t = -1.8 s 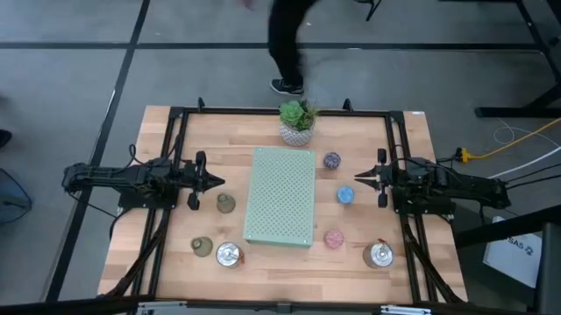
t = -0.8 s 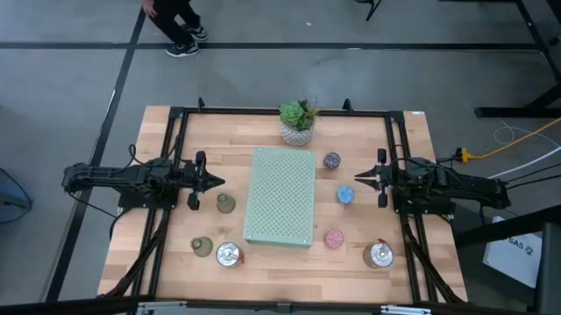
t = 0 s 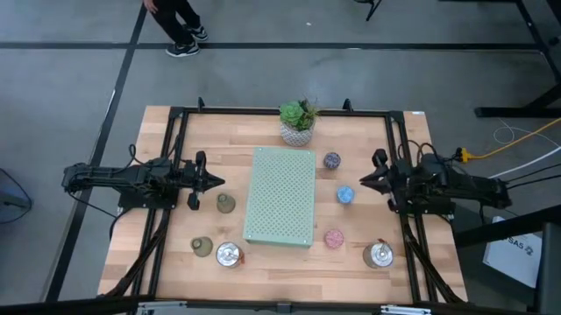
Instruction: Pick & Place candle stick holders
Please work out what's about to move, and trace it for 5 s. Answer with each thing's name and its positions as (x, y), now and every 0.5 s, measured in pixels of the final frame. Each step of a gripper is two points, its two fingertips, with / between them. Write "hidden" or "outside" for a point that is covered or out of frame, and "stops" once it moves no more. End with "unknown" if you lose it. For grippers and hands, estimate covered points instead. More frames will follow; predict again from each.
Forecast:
robot's right gripper: (360, 184)/(359, 181) (347, 188)/(346, 186) (337, 194)/(337, 192) (329, 211)/(328, 209) (325, 213)/(325, 211) (324, 209)/(323, 208) (328, 192)/(328, 190) (331, 177)/(331, 175) (336, 165)/(339, 156) (332, 165)/(338, 151) (331, 165)/(338, 151)

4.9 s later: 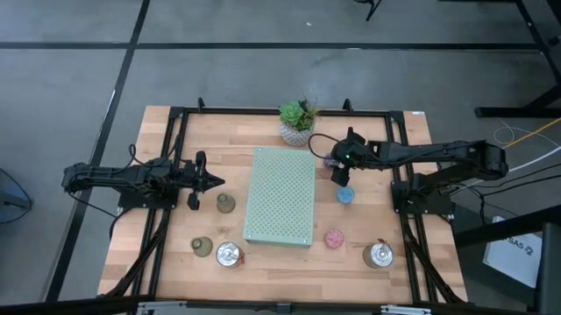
purple patterned candle tin: (332, 161) (332, 161) (332, 161) (332, 161) (334, 158) (336, 155) (337, 149) (326, 140) (305, 149) (292, 156) (284, 162)
robot's right gripper: (332, 167)/(338, 153) (329, 166)/(336, 153) (329, 167)/(339, 153) (328, 169)/(338, 154) (329, 167)/(336, 156) (331, 167)/(338, 156) (333, 155)/(341, 145) (322, 147)/(329, 134) (301, 157)/(307, 141) (288, 168)/(292, 153) (283, 170)/(288, 155)

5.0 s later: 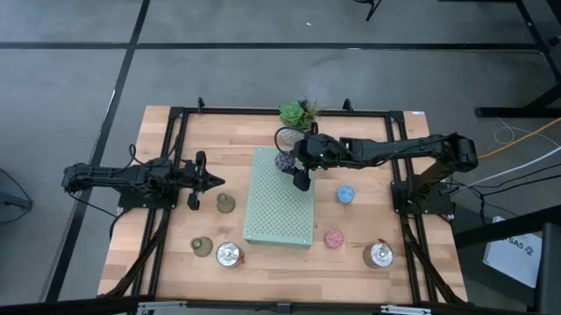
robot's right gripper: (284, 170)/(288, 155) (284, 171)/(288, 156) (284, 172)/(289, 156) (286, 174)/(290, 157) (284, 172)/(288, 155) (286, 174)/(290, 157) (285, 175)/(290, 156) (284, 173)/(288, 153) (295, 181)/(293, 159) (316, 203)/(314, 182) (330, 208)/(333, 187)

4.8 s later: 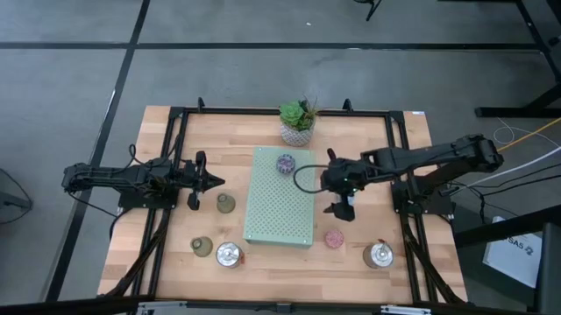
blue candle tin: (345, 195) (345, 195) (345, 195) hidden hidden hidden hidden hidden (345, 193) (338, 185) (334, 175)
robot's right gripper: (325, 212)/(323, 191) (336, 197)/(345, 179) (340, 198)/(352, 182) (341, 202)/(351, 186) (339, 201)/(350, 186) (339, 200)/(350, 185) (342, 201)/(353, 187) (343, 201)/(351, 190) (342, 201)/(349, 188) (334, 193)/(340, 179) (330, 183)/(336, 168)

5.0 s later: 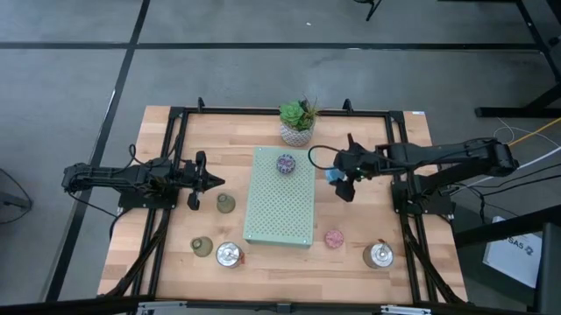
blue candle tin: (334, 175) (327, 168) (319, 167) (311, 167) (303, 166) stops
robot's right gripper: (330, 183)/(336, 168) (324, 177)/(329, 161) (311, 177)/(314, 160) (306, 175)/(310, 158) (303, 174)/(306, 157) (302, 174)/(305, 156) (300, 176)/(302, 158) stops

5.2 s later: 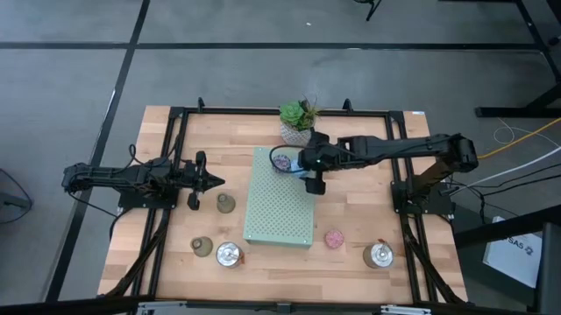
robot's right gripper: (301, 178)/(304, 154) (310, 187)/(314, 164) (319, 195)/(323, 172) (311, 194)/(316, 171) (318, 190)/(328, 170) (329, 178)/(340, 158) (321, 171)/(323, 163) (316, 172)/(316, 171) (314, 175)/(315, 170) (311, 178)/(313, 167) (303, 174)/(306, 163)

